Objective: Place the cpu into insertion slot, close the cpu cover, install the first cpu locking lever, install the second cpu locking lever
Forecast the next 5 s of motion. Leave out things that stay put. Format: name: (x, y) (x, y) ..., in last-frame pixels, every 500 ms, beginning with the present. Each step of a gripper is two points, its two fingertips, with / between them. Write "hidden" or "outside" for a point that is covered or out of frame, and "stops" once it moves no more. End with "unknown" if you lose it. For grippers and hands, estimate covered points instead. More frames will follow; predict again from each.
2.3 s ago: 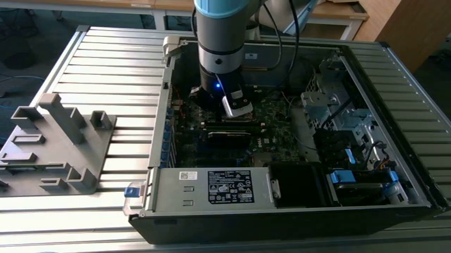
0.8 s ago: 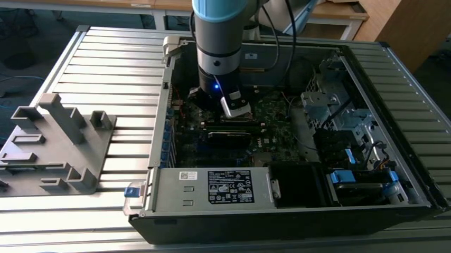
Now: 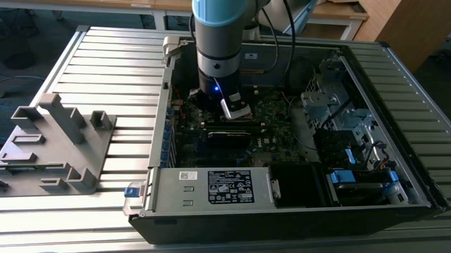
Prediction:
gripper: (217, 121)/(217, 121) (217, 120)/(217, 120) (217, 119)/(217, 119) (217, 118)/(217, 118) (217, 118)/(217, 118) (217, 115)/(217, 115) (218, 109)/(218, 109) (218, 104)/(218, 104) (220, 103)/(220, 103) (224, 104)/(224, 104) (228, 104)/(228, 104)

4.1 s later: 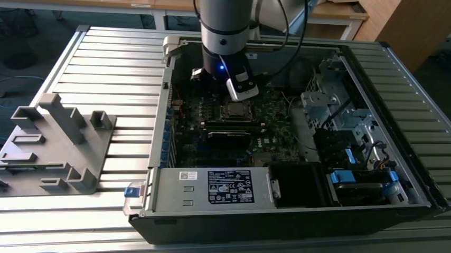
gripper: (221, 103)/(221, 103) (225, 104)/(225, 104) (229, 104)/(229, 104) (230, 105)/(230, 105) (231, 106)/(231, 106) (231, 108)/(230, 108) (230, 110)/(230, 110) (229, 111)/(229, 111) (228, 113)/(228, 113) (227, 114)/(227, 114) (225, 117)/(225, 117)

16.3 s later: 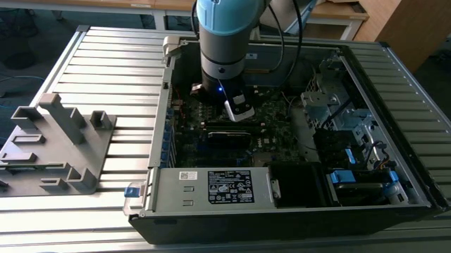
gripper: (219, 114)/(219, 114) (220, 110)/(220, 110) (220, 113)/(220, 113) (220, 114)/(220, 114) (226, 114)/(226, 114) (232, 114)/(232, 114) (234, 111)/(234, 111) (234, 107)/(234, 107) (236, 108)/(235, 108) stops

